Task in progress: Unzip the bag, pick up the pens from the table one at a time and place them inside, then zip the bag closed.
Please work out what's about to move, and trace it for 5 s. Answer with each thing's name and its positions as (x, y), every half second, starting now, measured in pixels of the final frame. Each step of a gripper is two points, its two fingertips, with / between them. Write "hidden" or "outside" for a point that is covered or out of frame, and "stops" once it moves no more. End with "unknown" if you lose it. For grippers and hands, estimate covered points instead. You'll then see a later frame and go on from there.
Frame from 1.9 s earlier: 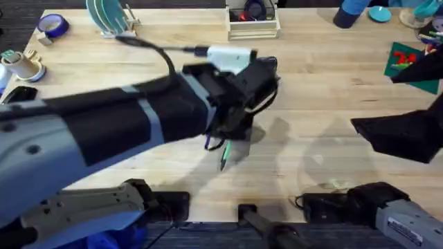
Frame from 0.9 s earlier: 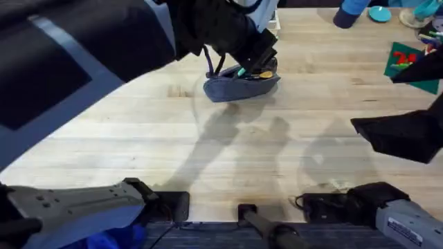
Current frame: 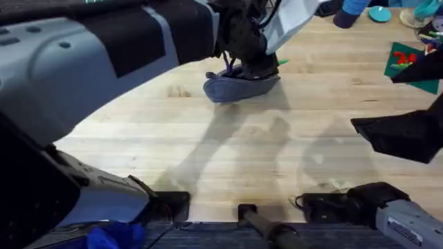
green pen: (262, 67) (245, 69) hidden (245, 82) stops
robot's left gripper: (273, 64)/(273, 64) (253, 68)/(253, 68) (250, 59)/(257, 78) (247, 53)/(258, 83) (246, 55)/(257, 85) (247, 48)/(262, 78) (226, 57)/(246, 92) (189, 68)/(216, 104) (166, 78)/(195, 116) (172, 93)/(197, 123) (164, 88)/(189, 114)
robot's right gripper: (355, 117)/(392, 78) (355, 117)/(392, 78) (355, 117)/(392, 78) (355, 117)/(392, 78) (355, 117)/(392, 78) (355, 117)/(392, 78) (355, 117)/(392, 78) (354, 116)/(392, 78) (346, 113)/(380, 78) stops

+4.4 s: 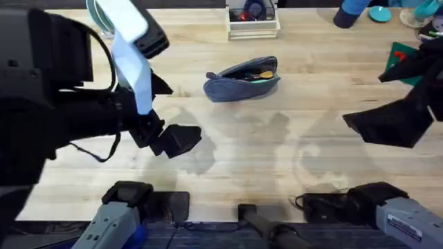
robot's left gripper: (173, 92)/(198, 124) (164, 88)/(190, 114) (167, 87)/(190, 115) (179, 88)/(193, 117) (182, 87)/(194, 117) (179, 79)/(191, 110) stops
robot's right gripper: (346, 113)/(380, 78) (346, 113)/(380, 78) (345, 107)/(380, 72) (326, 87)/(357, 52) (285, 64)/(305, 35) (254, 71)/(263, 34) (243, 74)/(247, 36) (235, 84)/(231, 47) (232, 85)/(227, 51) (224, 88)/(219, 56) (219, 90)/(213, 58)

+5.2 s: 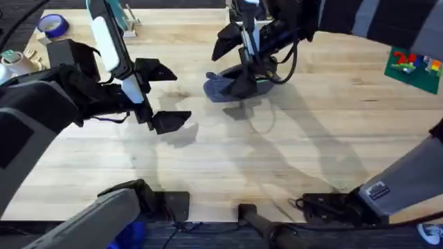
robot's left gripper: (177, 80)/(190, 110) (177, 80)/(190, 110) (177, 80)/(190, 110) (177, 80)/(190, 110) (177, 80)/(190, 110) (177, 80)/(190, 110) (177, 80)/(190, 110) (177, 80)/(190, 110) (177, 80)/(190, 110) (179, 81)/(192, 110) (194, 81)/(203, 107)
robot's right gripper: (219, 91)/(213, 60) (218, 91)/(212, 60) (217, 94)/(211, 65) (214, 95)/(207, 65) (214, 95)/(207, 65) (212, 86)/(208, 73) (210, 80)/(210, 80) (212, 72)/(212, 72) stops

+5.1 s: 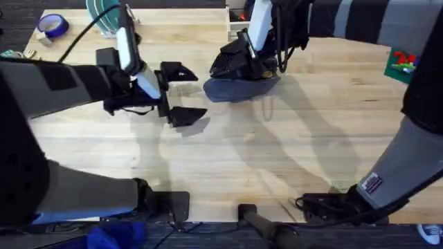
robot's left gripper: (198, 80)/(206, 107) (204, 76)/(211, 103) (208, 75)/(215, 102) (211, 87)/(211, 88) stops
robot's right gripper: (212, 72)/(212, 72) (211, 72)/(211, 72) (211, 72)/(211, 72) (212, 72)/(212, 72) (211, 73)/(211, 73) (218, 68)/(218, 68) (229, 62)/(229, 62) (242, 55)/(242, 55) (249, 52)/(249, 52) (263, 49)/(263, 49) (265, 55)/(266, 41)

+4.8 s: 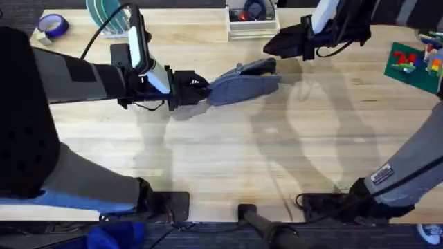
robot's right gripper: (265, 48)/(265, 48) (264, 60)/(266, 42) (259, 52)/(264, 48) (228, 50)/(245, 47) (225, 62)/(252, 58) (220, 65)/(253, 58) (225, 61)/(259, 57) (221, 63)/(254, 60) (220, 66)/(253, 62) (221, 65)/(253, 61) (221, 70)/(253, 66)

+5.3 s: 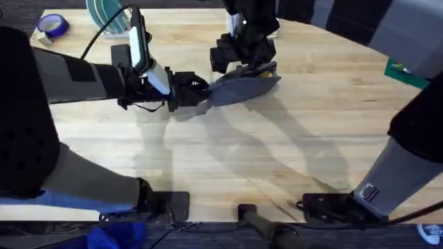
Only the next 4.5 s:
robot's right gripper: (225, 70)/(249, 66) (238, 69)/(238, 69) (239, 69)/(239, 69) (238, 69)/(239, 69) (235, 65)/(235, 65) (236, 56)/(236, 56) (230, 74)/(230, 74) (235, 87)/(235, 87) (231, 77)/(231, 77) (230, 71)/(246, 65)

